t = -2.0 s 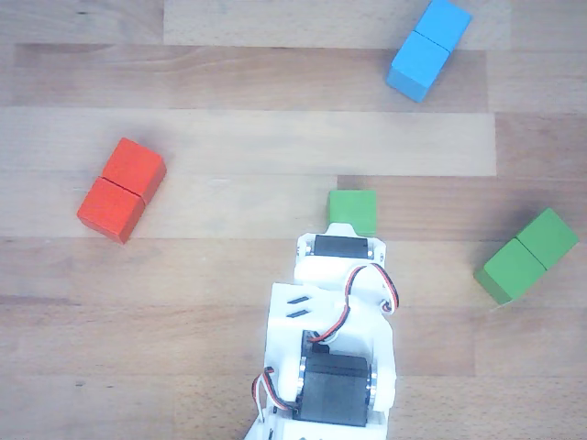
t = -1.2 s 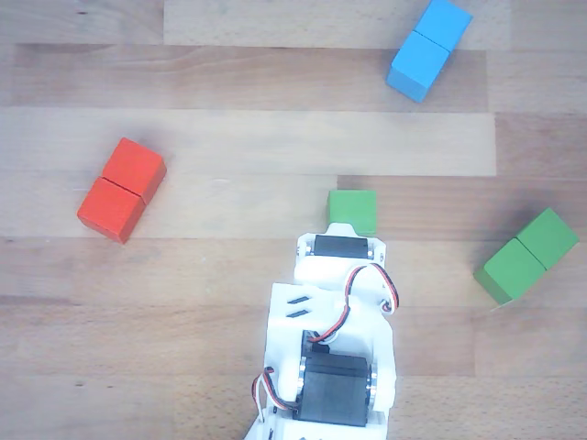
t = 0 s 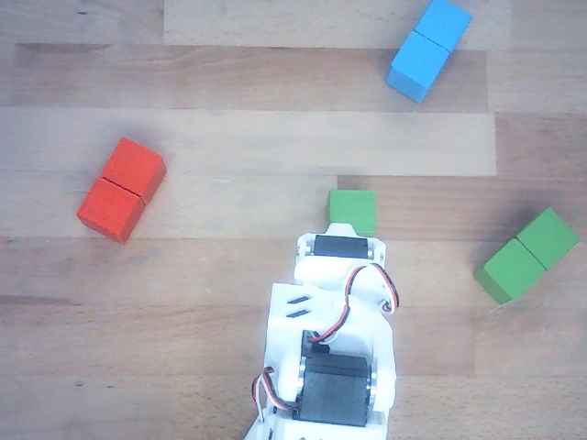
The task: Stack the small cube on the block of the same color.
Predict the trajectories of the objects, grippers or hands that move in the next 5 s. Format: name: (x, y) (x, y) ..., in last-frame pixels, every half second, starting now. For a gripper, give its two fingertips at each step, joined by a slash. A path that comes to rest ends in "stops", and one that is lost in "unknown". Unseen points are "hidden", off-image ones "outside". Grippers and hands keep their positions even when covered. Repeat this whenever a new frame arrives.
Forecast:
white robot gripper: (340, 225)/(340, 236) (340, 225)/(340, 236) (340, 225)/(340, 236) (349, 191)/(348, 203) (355, 158)/(355, 170) (354, 188)/(353, 207) (355, 173)/(352, 219) (356, 159)/(351, 228) (357, 163)/(351, 231) (358, 166)/(351, 233) (357, 184)/(351, 234)

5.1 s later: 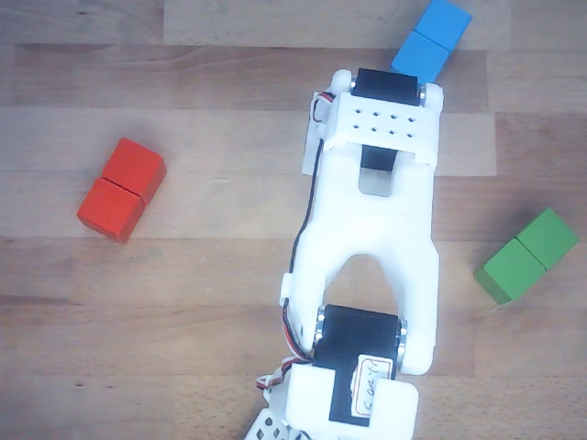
white robot gripper: (357, 189)/(351, 235) (356, 192)/(351, 235) (394, 167)/(383, 211) (490, 169)/(466, 210) (558, 210)/(524, 243) (557, 219)/(524, 252) (561, 216)/(522, 254) (566, 210)/(519, 255) (562, 184)/(511, 236) (508, 115)/(468, 176) (387, 0)/(378, 70)

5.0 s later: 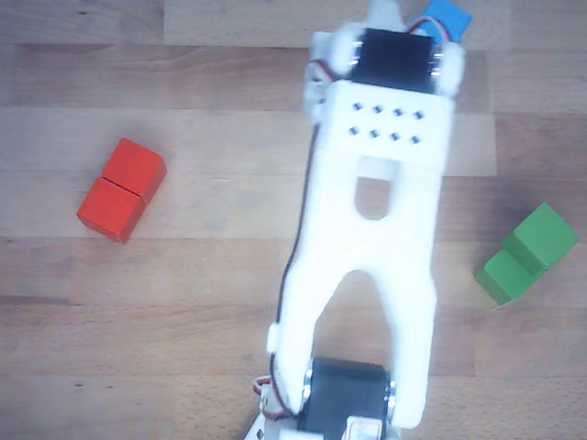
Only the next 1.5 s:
white robot gripper: (387, 0)/(378, 70) (338, 75)/(337, 134) (330, 216)/(330, 231) (333, 222)/(333, 234)

